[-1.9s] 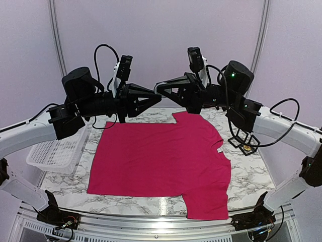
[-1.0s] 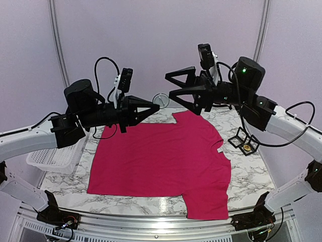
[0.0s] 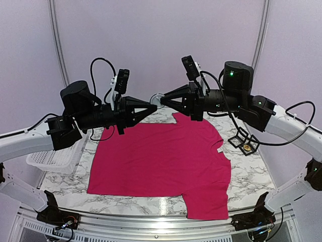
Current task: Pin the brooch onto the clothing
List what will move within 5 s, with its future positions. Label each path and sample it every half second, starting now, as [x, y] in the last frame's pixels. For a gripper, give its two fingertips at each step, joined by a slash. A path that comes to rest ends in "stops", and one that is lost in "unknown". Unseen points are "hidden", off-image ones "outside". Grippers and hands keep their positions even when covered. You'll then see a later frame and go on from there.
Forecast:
round silver-backed brooch: [158, 101] [158, 104] [166, 96] [169, 95] [168, 96] [168, 97] [168, 99] [168, 101] stops
robot's left gripper: [156, 108]/[156, 108] [154, 102]/[156, 111] [156, 93]/[156, 98] [165, 98]/[165, 99] [166, 100]/[166, 100] [165, 101]/[165, 101] [165, 103]/[165, 103] [160, 99]/[160, 101] [163, 103]/[163, 107] [164, 105]/[164, 105] [165, 105]/[165, 105]
robot's right gripper: [161, 100]/[161, 99] [162, 104]/[162, 104] [171, 97]/[171, 97] [173, 96]/[173, 96] [172, 98]/[172, 97] [171, 104]/[170, 100] [172, 97]/[172, 97] [173, 99]/[173, 99] [173, 99]/[173, 99] [174, 102]/[173, 97] [175, 107]/[174, 90]

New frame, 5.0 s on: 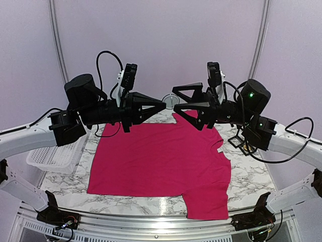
round silver-backed brooch: [171, 101] [171, 102] [170, 101] [168, 99] [171, 105] [171, 106] [171, 106] [179, 123] [190, 138] [194, 138] [192, 141]
robot's left gripper: [165, 105]/[165, 105] [166, 105]/[166, 105] [166, 107]/[166, 107] [163, 103]/[163, 103] [165, 108]/[165, 108] [165, 109]/[165, 109] [165, 110]/[165, 110] [157, 103]/[166, 120] [123, 146]/[135, 150] [145, 141]/[155, 146] [139, 153]/[148, 158]
robot's right gripper: [175, 107]/[174, 90] [172, 103]/[172, 98] [170, 104]/[170, 103] [165, 102]/[165, 101] [166, 115]/[165, 104] [178, 110]/[178, 102] [176, 108]/[176, 106] [181, 107]/[181, 107] [193, 138]/[193, 138] [196, 138]/[196, 138] [195, 146]/[195, 146]

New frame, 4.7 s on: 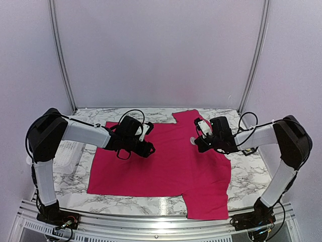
round silver-backed brooch: [193, 141] [192, 141] [193, 139] [195, 139] [194, 144] [192, 149] [190, 154] [185, 160] hidden hidden [183, 163]
robot's left gripper: [145, 146]/[154, 151] [136, 155]/[146, 160] [168, 138]/[175, 145] [176, 159]/[181, 167] [179, 165]/[181, 171] [179, 168]/[179, 168] [179, 166]/[179, 166] [179, 164]/[179, 164] [180, 163]/[180, 163] [180, 162]/[180, 162] [177, 160]/[179, 164]
robot's right gripper: [195, 141]/[195, 141] [195, 149]/[195, 149] [194, 139]/[194, 139] [198, 140]/[198, 140] [197, 146]/[197, 146] [195, 150]/[195, 150] [194, 155]/[194, 155] [190, 161]/[190, 161] [188, 165]/[188, 165] [186, 166]/[186, 166] [185, 165]/[185, 165]

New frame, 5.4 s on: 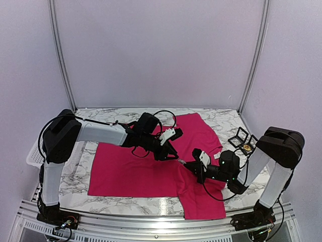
robot's left gripper: [176, 154]/[177, 158] [176, 160]/[176, 164] stops
robot's right gripper: [185, 165]/[185, 165] [183, 164]/[183, 164] [183, 164]/[183, 164] [184, 164]/[184, 164] [184, 164]/[184, 164] [184, 163]/[185, 159] [186, 170]/[187, 167] [186, 169]/[186, 169] [186, 166]/[188, 156] [182, 167]/[183, 161] [181, 164]/[181, 162]

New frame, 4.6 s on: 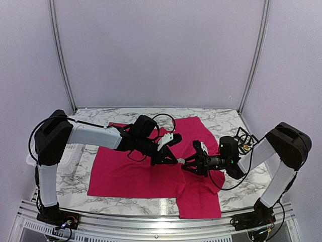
round silver-backed brooch: [181, 161] [181, 160] [179, 159] [180, 159] [180, 160] [177, 169] [173, 174] stops
robot's left gripper: [177, 162]/[177, 162] [177, 162]/[177, 162] [176, 162]/[176, 162] [175, 161]/[175, 161] [177, 161]/[177, 161] [173, 167]/[173, 167] [171, 161]/[170, 183] [152, 136]/[161, 153] [128, 139]/[142, 147] [131, 139]/[144, 147] [131, 140]/[145, 147]
robot's right gripper: [182, 167]/[182, 163] [181, 164]/[181, 162] [180, 162]/[180, 162] [179, 162]/[179, 162] [181, 161]/[181, 160] [186, 154]/[188, 149] [202, 135]/[208, 132] [240, 135]/[248, 136] [242, 144]/[253, 147] [243, 143]/[251, 145] [245, 146]/[250, 147]

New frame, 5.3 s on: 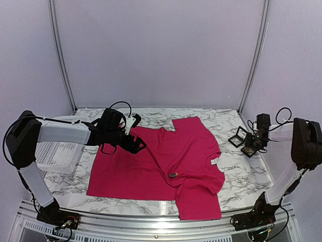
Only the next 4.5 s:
gold brooch: [248, 149] hidden hidden hidden [219, 139] [187, 150] [171, 158] [168, 161] hidden [137, 143]
robot's left gripper: [132, 138]/[146, 146] [134, 138]/[146, 146] [134, 138]/[147, 146] [135, 138]/[147, 147] [163, 140]/[164, 161] [171, 142]/[167, 164] [172, 152]/[167, 167] [170, 158]/[168, 163] [169, 163]/[169, 163] [147, 125]/[151, 131]
robot's right gripper: [246, 144]/[251, 145] [243, 146]/[251, 148] [244, 146]/[249, 147] [243, 145]/[248, 146] [219, 137]/[224, 137] [180, 154]/[182, 151] [171, 162]/[173, 158] [168, 164]/[169, 160] [167, 164]/[168, 161] [165, 149]/[169, 145]

